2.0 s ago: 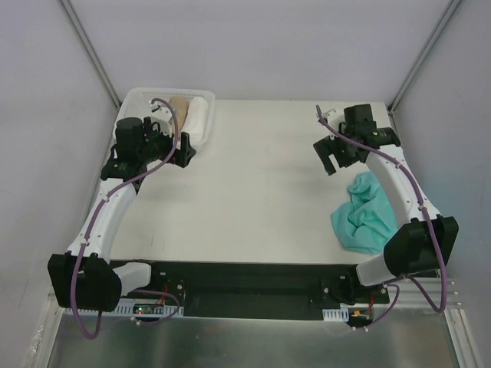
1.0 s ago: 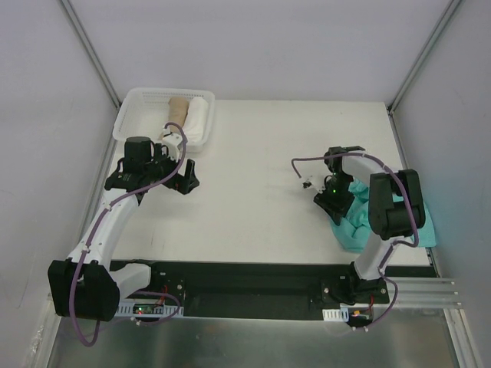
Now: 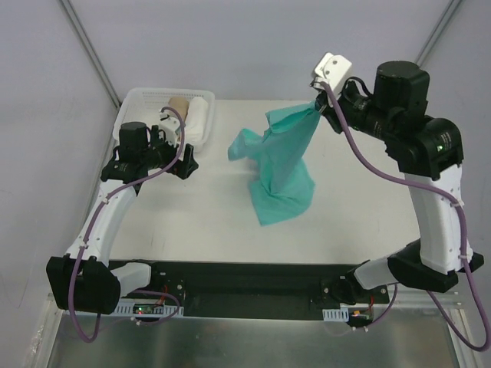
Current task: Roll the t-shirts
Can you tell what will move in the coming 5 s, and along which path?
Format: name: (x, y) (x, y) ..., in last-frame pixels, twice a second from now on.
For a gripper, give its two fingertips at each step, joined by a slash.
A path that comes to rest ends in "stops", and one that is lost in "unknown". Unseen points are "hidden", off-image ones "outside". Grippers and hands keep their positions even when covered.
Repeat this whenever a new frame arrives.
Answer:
teal t-shirt: (280, 165) (304, 196) (316, 211) (316, 211) (316, 211) (311, 212) (303, 208) (316, 211) (323, 213) (322, 213) (312, 205)
robot's left gripper: (176, 151)/(198, 164) (188, 164)/(208, 179) (168, 175)/(188, 193) (155, 200)/(177, 215) (151, 199)/(174, 213) (151, 196)/(173, 209) (154, 172)/(177, 185) (168, 167)/(189, 181) (171, 180)/(191, 193) (168, 184)/(189, 197) (168, 185)/(188, 198)
robot's right gripper: (313, 104)/(313, 104) (366, 141)/(372, 138) (292, 176)/(299, 161) (264, 219)/(263, 208) (274, 230)/(272, 221) (265, 213)/(265, 213) (289, 142)/(289, 141) (384, 161)/(394, 159) (291, 188)/(296, 178) (267, 205)/(267, 194) (265, 212)/(265, 209)

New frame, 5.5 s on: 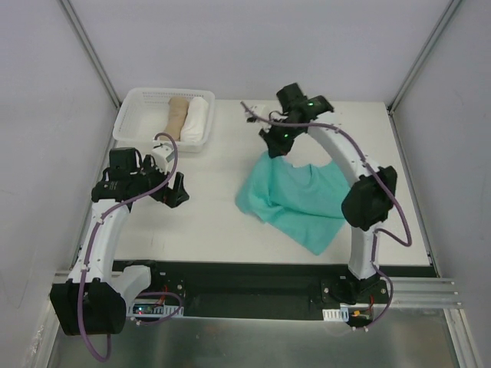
teal t-shirt: (302, 198) (309, 185) (315, 190) (316, 190) (316, 190) (316, 190) (315, 189) (319, 176) (322, 175) (324, 175) (310, 166)
robot's left gripper: (168, 182)/(189, 195) (184, 172)/(202, 187) (197, 163)/(214, 177) (194, 169)/(209, 186) (192, 173)/(207, 191) (194, 176)/(208, 194) (196, 177)/(210, 195) (235, 174)/(250, 188) (256, 199)/(269, 205) (268, 206)/(276, 210) (274, 208)/(274, 209)
robot's right gripper: (271, 157)/(271, 157) (333, 185)/(334, 184) (334, 161)/(342, 159) (330, 159)/(336, 158) (337, 160)/(343, 160) (335, 167)/(339, 167) (335, 159)/(336, 159) (345, 114)/(345, 114) (344, 122)/(344, 122) (346, 122)/(347, 122) (347, 128)/(347, 128)

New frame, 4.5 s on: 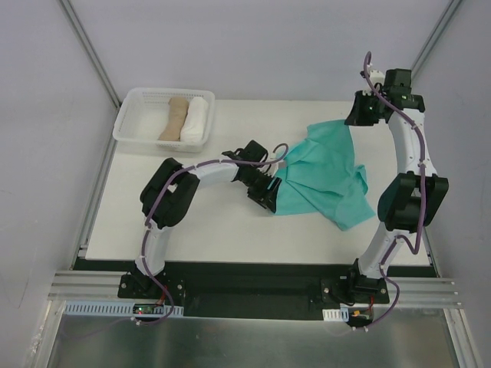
teal t-shirt: (324, 175) (309, 165) (295, 155) (283, 148) (280, 145) (283, 152) (292, 186) (286, 212) (287, 192) (288, 182) (288, 185)
robot's left gripper: (268, 207)/(276, 211) (273, 208)/(274, 208) (232, 148)/(232, 149) (206, 114)/(207, 115) (177, 77)/(178, 78) (132, 78)/(134, 79) (157, 61)/(158, 63) (226, 125)/(227, 125) (231, 115)/(232, 116) (230, 122)/(231, 123) (227, 120)/(227, 120)
robot's right gripper: (346, 123)/(347, 123) (347, 128)/(347, 128) (371, 105)/(371, 105) (395, 103)/(396, 102) (417, 103)/(418, 103) (476, 144)/(477, 144) (457, 83)/(457, 83) (362, 127)/(362, 127) (352, 118)/(352, 118) (353, 122)/(353, 122) (355, 139)/(355, 139)

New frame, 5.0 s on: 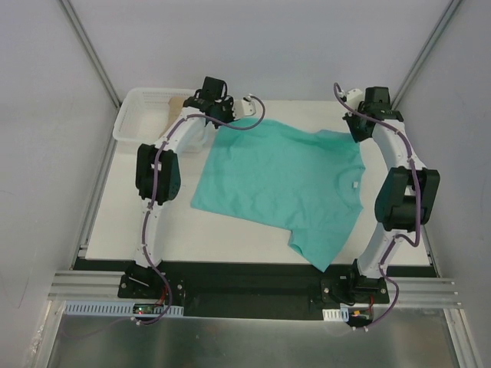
teal t-shirt: (288, 185) (288, 194) (287, 197) (287, 199) (286, 201) (287, 199) (294, 189) (296, 183) stops
robot's left gripper: (227, 119)/(227, 120) (221, 135)/(220, 136) (220, 145)/(220, 146) (213, 158)/(210, 161) (226, 121)/(225, 133) (232, 142)/(233, 143) (228, 147)/(228, 148) (235, 140)/(236, 141) (225, 159)/(226, 159) (213, 160)/(218, 167) (217, 166)/(225, 179)
robot's right gripper: (355, 137)/(355, 136) (343, 167)/(343, 167) (340, 186)/(341, 186) (336, 203)/(338, 202) (340, 181)/(344, 179) (350, 174)/(350, 174) (355, 149)/(355, 149) (347, 147)/(348, 146) (314, 172)/(314, 172) (311, 175)/(314, 173) (341, 183)/(351, 170)

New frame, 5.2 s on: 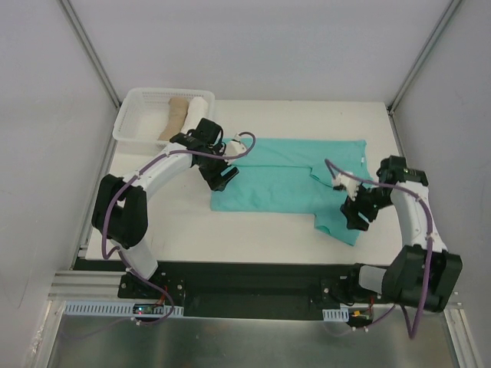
teal t-shirt: (297, 181) (297, 181) (297, 181) (297, 181) (296, 181) (295, 182) (295, 182) (295, 181) (295, 176) (296, 171) (296, 166)
robot's left gripper: (215, 173)/(223, 188) (211, 175)/(220, 188) (207, 177)/(216, 189) (204, 179)/(213, 192) (199, 187)/(212, 197) (205, 193)/(214, 198) (204, 200)/(213, 204) (207, 204)/(212, 207) (211, 204)/(212, 204) (217, 176)/(217, 176) (216, 164)/(216, 165)
robot's right gripper: (348, 226)/(353, 210) (352, 248)/(352, 235) (354, 246)/(353, 233) (352, 251)/(352, 239) (353, 238)/(353, 238) (341, 236)/(341, 236) (341, 236)/(341, 236) (341, 234)/(341, 234) (349, 225)/(349, 225) (366, 189)/(367, 189) (372, 154)/(372, 153)

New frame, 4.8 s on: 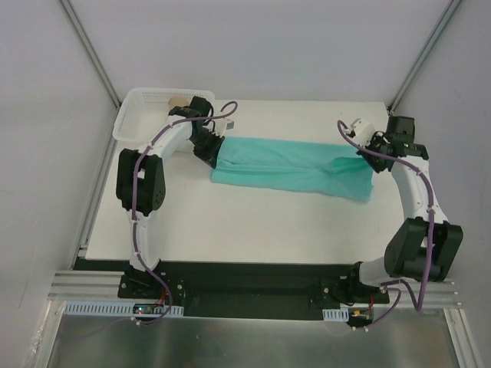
teal t-shirt: (296, 167) (296, 164) (293, 163) (293, 163) (291, 162) (285, 164) (282, 166) (282, 166) (265, 175) stops
robot's left gripper: (215, 167)/(216, 167) (216, 158)/(216, 158) (208, 157)/(214, 161) (210, 165)/(214, 167) (212, 183)/(212, 183) (213, 185)/(217, 190) (230, 182)/(230, 182) (235, 201)/(235, 201) (260, 218)/(261, 219) (267, 209)/(267, 210) (262, 225)/(262, 226)
robot's right gripper: (372, 162)/(372, 162) (365, 142)/(365, 142) (358, 143)/(367, 136) (362, 183)/(370, 178) (363, 171)/(366, 169) (352, 147)/(364, 140) (348, 142)/(348, 142) (337, 155)/(337, 155) (303, 130)/(303, 129) (309, 121)/(309, 121) (301, 136)/(301, 136)

